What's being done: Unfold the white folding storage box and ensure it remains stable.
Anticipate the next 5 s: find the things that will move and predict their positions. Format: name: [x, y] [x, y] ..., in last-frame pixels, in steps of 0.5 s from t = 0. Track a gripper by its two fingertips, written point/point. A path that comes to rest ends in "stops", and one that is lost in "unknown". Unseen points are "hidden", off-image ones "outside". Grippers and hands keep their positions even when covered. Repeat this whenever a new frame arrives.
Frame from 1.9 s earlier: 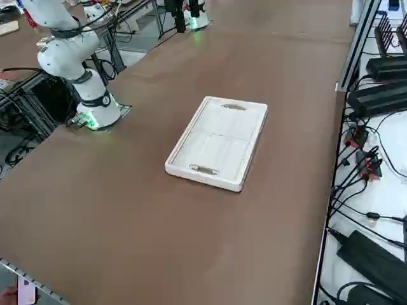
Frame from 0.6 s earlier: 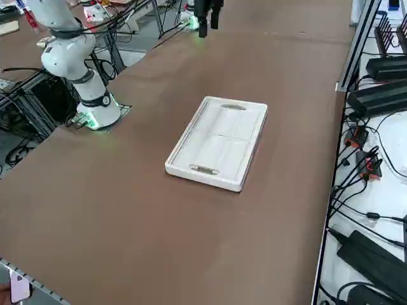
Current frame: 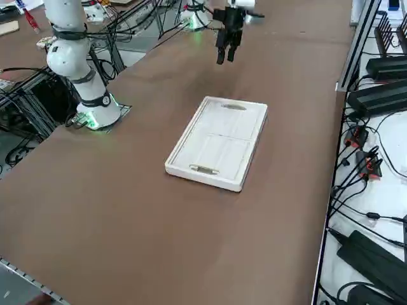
white folding storage box: [218, 142] [218, 142] [218, 142] [218, 142] [218, 142] [218, 142] [218, 142] [217, 140] [217, 138] [216, 135] [217, 132]
gripper: [219, 64]/[230, 62] [229, 85]/[236, 85] [235, 99]/[241, 100] [235, 101]/[240, 103] [234, 103]/[238, 104] [234, 104]/[238, 106] [235, 104]/[236, 105] [235, 104]/[236, 105] [235, 100]/[236, 101] [234, 94]/[235, 96] [236, 86]/[237, 89]

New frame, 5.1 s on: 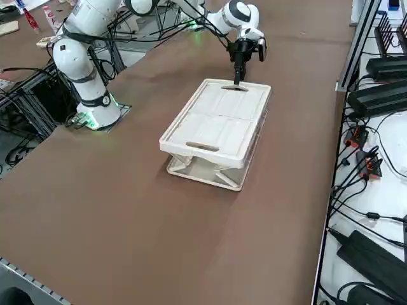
white folding storage box: [217, 131] [217, 128] [217, 125] [218, 123] [217, 120] [217, 117] [217, 116] [216, 118] [215, 121] stops
gripper: [237, 85]/[238, 88] [237, 79]/[238, 82] [238, 74]/[239, 77] [237, 70]/[238, 73] [237, 68]/[238, 71] [237, 68]/[238, 71] [238, 59]/[239, 62] [240, 55]/[240, 55] [239, 55]/[239, 55] [237, 47]/[237, 47] [239, 43]/[239, 43]

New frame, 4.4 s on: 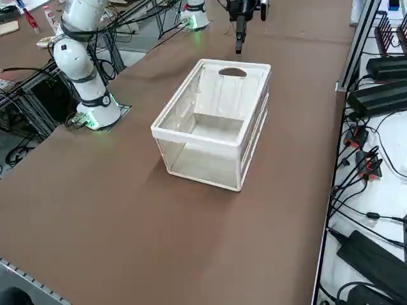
gripper: [238, 51]/[238, 51] [238, 40]/[238, 40] [237, 65]/[237, 65] [230, 87]/[230, 87] [229, 96]/[229, 95] [231, 91]/[231, 91] [235, 90]/[235, 90] [232, 91]/[232, 91] [213, 105]/[213, 105] [202, 123]/[202, 123] [192, 144]/[192, 144]

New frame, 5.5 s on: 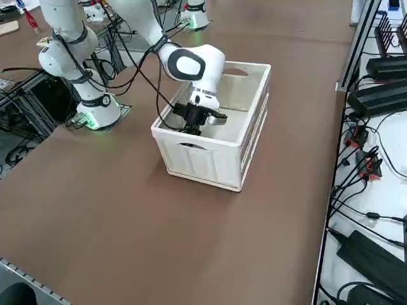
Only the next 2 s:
gripper: [183, 160]/[183, 160] [187, 156]/[187, 156] [199, 118]/[199, 118] [199, 83]/[199, 83] [193, 61]/[202, 52]

